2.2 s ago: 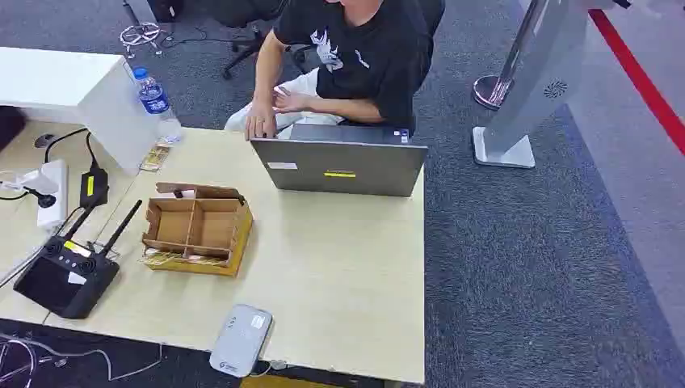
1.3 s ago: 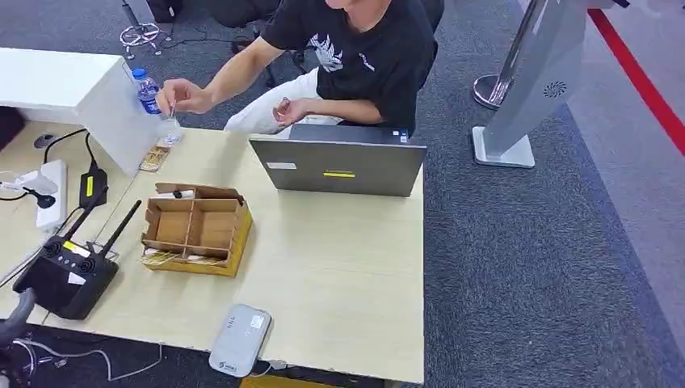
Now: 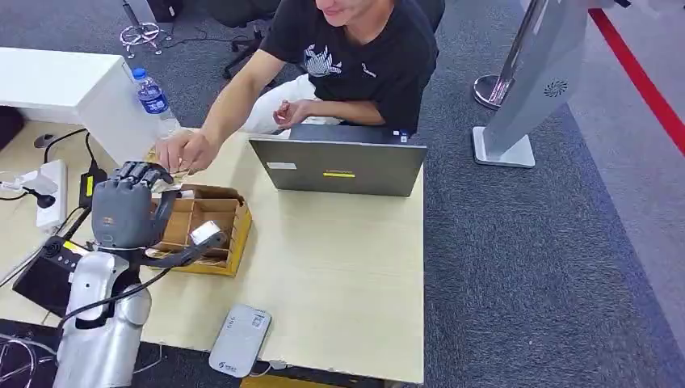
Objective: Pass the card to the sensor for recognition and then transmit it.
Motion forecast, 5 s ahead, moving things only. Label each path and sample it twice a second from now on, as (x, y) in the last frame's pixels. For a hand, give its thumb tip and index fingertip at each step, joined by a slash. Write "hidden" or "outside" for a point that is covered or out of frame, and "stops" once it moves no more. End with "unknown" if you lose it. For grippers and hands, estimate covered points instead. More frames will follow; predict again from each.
small yellow printed card: (174, 179) (218, 185) (278, 255) (271, 305) (250, 324) (235, 288) (225, 184) (223, 158) (244, 116) (274, 90) hidden
grey five-fingered robot hand: (174, 189)/(171, 178) (220, 195)/(221, 183) (277, 265)/(281, 253) (271, 313)/(276, 302) (250, 331)/(257, 320) (235, 294)/(240, 282) (231, 189)/(231, 177) (224, 161)/(222, 150) (237, 192)/(226, 144) (251, 247)/(243, 185) (241, 289)/(248, 232)
human hand on the left: (185, 170)/(174, 171) (196, 155)/(177, 149) outside outside outside outside (234, 53)/(219, 57) (228, 156)/(211, 159) (240, 112)/(229, 114) (274, 91)/(265, 93) (276, 101)/(266, 105)
human hand on the right: (284, 103)/(274, 114) (285, 103)/(275, 114) (289, 101)/(279, 109) (295, 96)/(286, 104) (298, 95)/(290, 102) (287, 100)/(281, 108) (263, 100)/(264, 107) (265, 100)/(265, 108) (266, 96)/(267, 105) (266, 97)/(264, 103) (267, 103)/(259, 109)

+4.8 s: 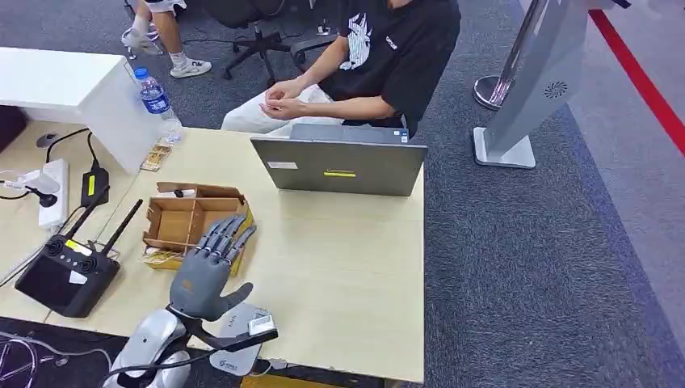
small yellow printed card: (161, 257) (161, 257) (161, 257) (161, 257) (171, 241) (189, 214) (187, 171) hidden (239, 154) hidden hidden
yellow cardboard box with dividers: (198, 228) (198, 228) (198, 228) (198, 228) (201, 225) (205, 220) stops
grey five-fingered robot hand: (250, 285)/(255, 226) (226, 295)/(238, 240) (215, 290)/(227, 235) (208, 284)/(219, 235) (206, 259)/(212, 223) (205, 221)/(204, 202) (200, 173)/(198, 162) (197, 165)/(191, 133) (205, 226)/(207, 173) (196, 242)/(181, 186) (181, 243)/(144, 187)
human hand on the left: (277, 100)/(267, 103) (275, 102)/(264, 108) (274, 103)/(264, 110) (275, 103)/(264, 111) (272, 97)/(260, 105) (266, 87)/(253, 95) (238, 138)/(209, 130) (227, 132)/(197, 135) (237, 155)/(212, 156) (241, 166)/(217, 169) (242, 172)/(218, 178)
human hand on the right: (268, 101)/(261, 106) (265, 107)/(255, 114) (266, 108)/(255, 116) (268, 109)/(258, 117) (269, 112)/(261, 120) (269, 116)/(262, 125) (268, 115)/(261, 124) (267, 112)/(259, 121) (267, 104)/(262, 111) stops

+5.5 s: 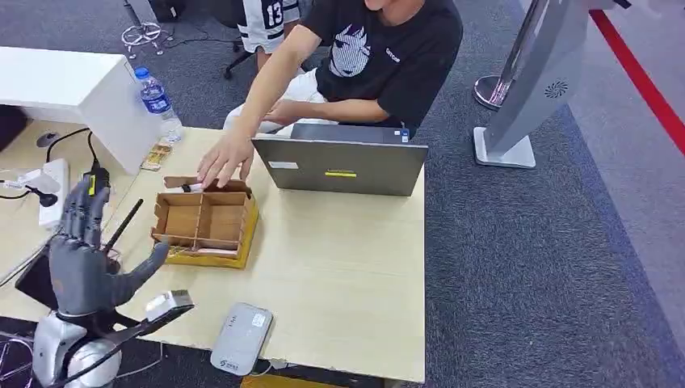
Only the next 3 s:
human hand on the left: (243, 178)/(219, 187) (269, 110)/(257, 119) (280, 99)/(269, 107) (278, 94)/(265, 105) (279, 96)/(266, 107) (279, 100)/(267, 113) (280, 104)/(267, 118)
human hand on the right: (269, 108)/(261, 118) (267, 109)/(258, 118) (275, 99)/(270, 105) (275, 99)/(271, 106) (275, 100)/(271, 108) (278, 103)/(274, 110) (281, 105)/(278, 112)

